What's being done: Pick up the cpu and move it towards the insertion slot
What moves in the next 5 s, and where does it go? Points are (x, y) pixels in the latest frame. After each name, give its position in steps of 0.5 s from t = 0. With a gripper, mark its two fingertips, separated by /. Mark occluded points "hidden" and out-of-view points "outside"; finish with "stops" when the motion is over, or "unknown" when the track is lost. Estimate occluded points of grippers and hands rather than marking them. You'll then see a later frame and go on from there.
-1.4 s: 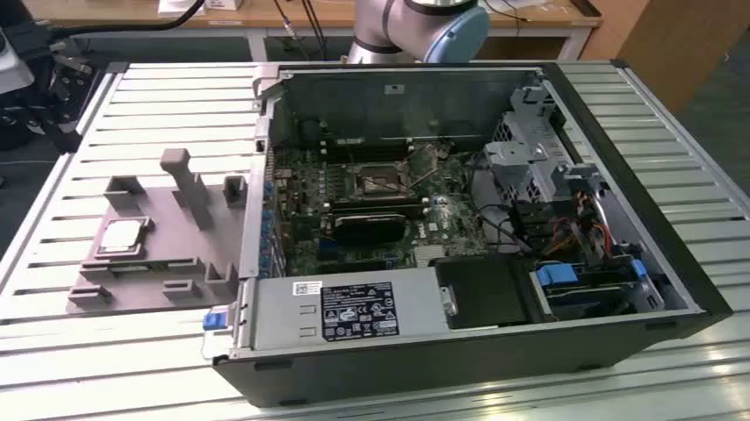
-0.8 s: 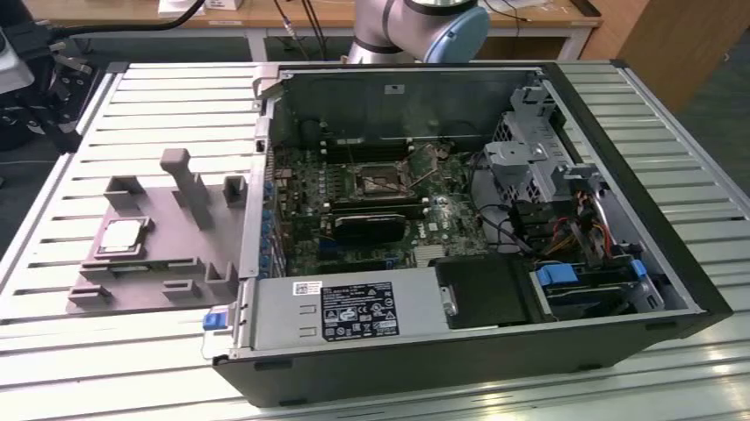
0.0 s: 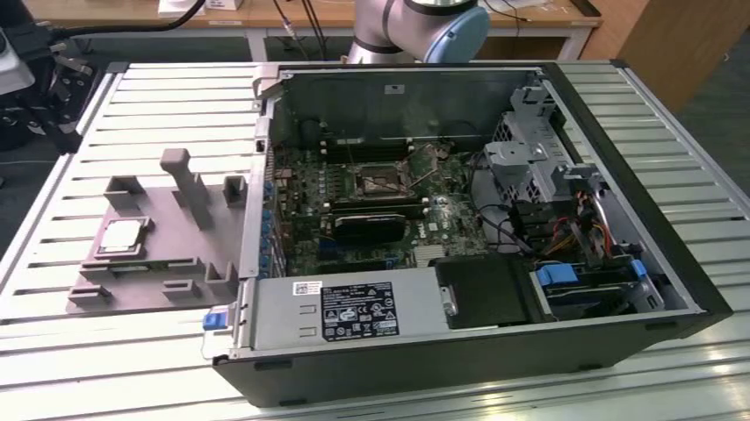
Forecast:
black robot gripper: (66, 150)/(73, 149) (69, 154)/(76, 152) (71, 157)/(79, 156) (74, 161)/(81, 160) (77, 165)/(84, 164) (79, 169)/(86, 167) (80, 172)/(87, 171) (81, 175)/(88, 174) (83, 179)/(90, 178) (84, 182)/(91, 181) (86, 185)/(93, 184)

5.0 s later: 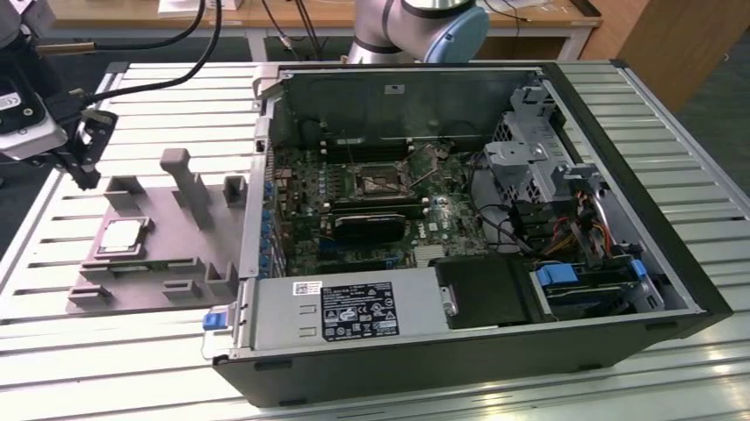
black robot gripper: (86, 185)/(93, 184) (87, 188)/(94, 187) (89, 191)/(96, 190) (91, 195)/(98, 193) (93, 200)/(100, 198) (96, 205)/(103, 204) (98, 210)/(105, 209) (99, 214)/(106, 213) (101, 219)/(108, 218) (102, 223)/(109, 222) (104, 227)/(111, 226)

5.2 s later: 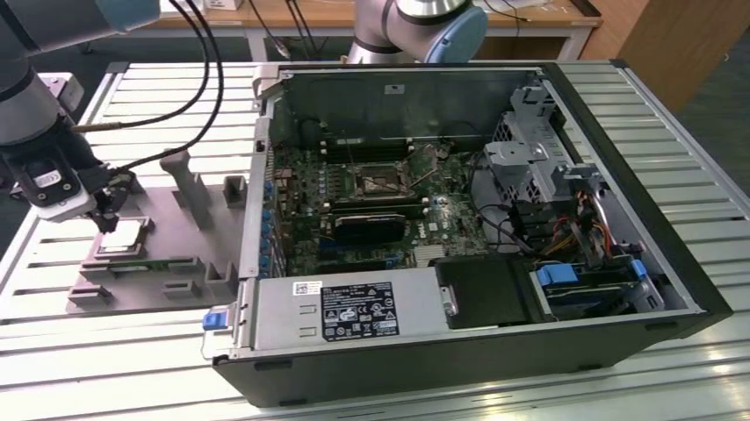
black robot gripper: (104, 228)/(111, 227) (107, 232)/(114, 231) (107, 234)/(118, 232) (102, 234)/(123, 231) (96, 234)/(129, 230) (91, 234)/(134, 229) (91, 235)/(136, 230) (93, 236)/(138, 232) stops

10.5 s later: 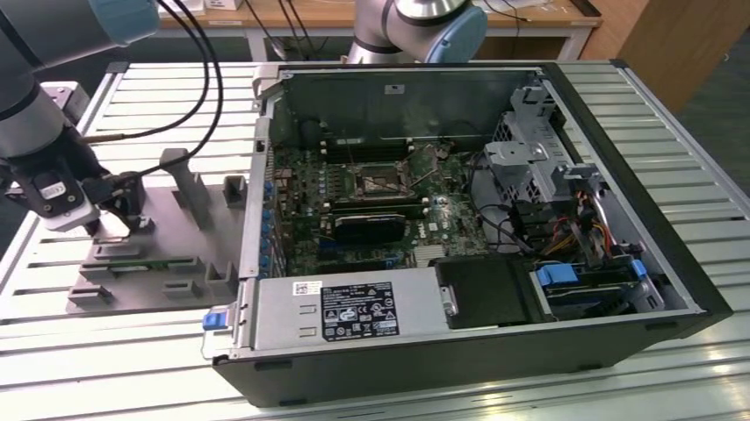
silver square CPU: (114, 226) (111, 221) (108, 217) (104, 213) (100, 209) (97, 205) (94, 201) (91, 198) (88, 194) (84, 190) (81, 186)
black robot gripper: (93, 229)/(135, 226) (90, 225)/(132, 221) (86, 222)/(129, 217) (83, 218)/(126, 214) (79, 215)/(123, 210) (76, 211)/(120, 206) (73, 207)/(117, 203) (69, 203)/(114, 199) (66, 200)/(111, 195) (62, 196)/(108, 191) (59, 191)/(105, 187)

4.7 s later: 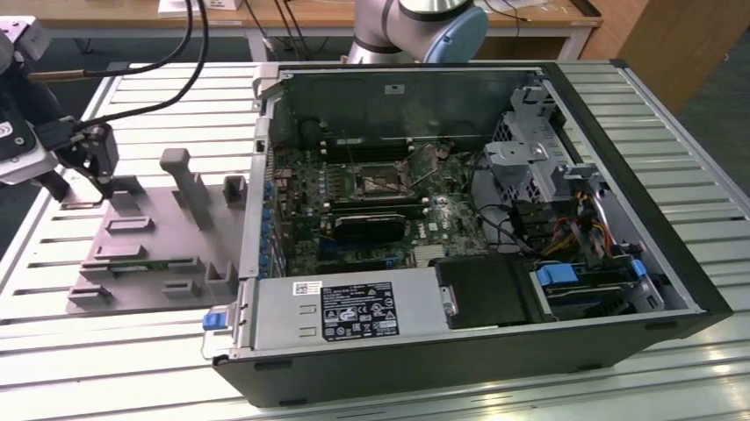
silver square CPU: (83, 188) (79, 184) (76, 180) (72, 175) (68, 171) (63, 166) (57, 160) (52, 154) (46, 147) (40, 140) (35, 134)
black robot gripper: (61, 194)/(107, 189) (57, 190)/(103, 185) (53, 185)/(100, 181) (49, 180)/(96, 177) (45, 175)/(93, 172) (39, 170)/(88, 166) (33, 164)/(84, 160) (27, 157)/(79, 154) (20, 151)/(74, 147) (13, 144)/(69, 140) (8, 138)/(64, 134)

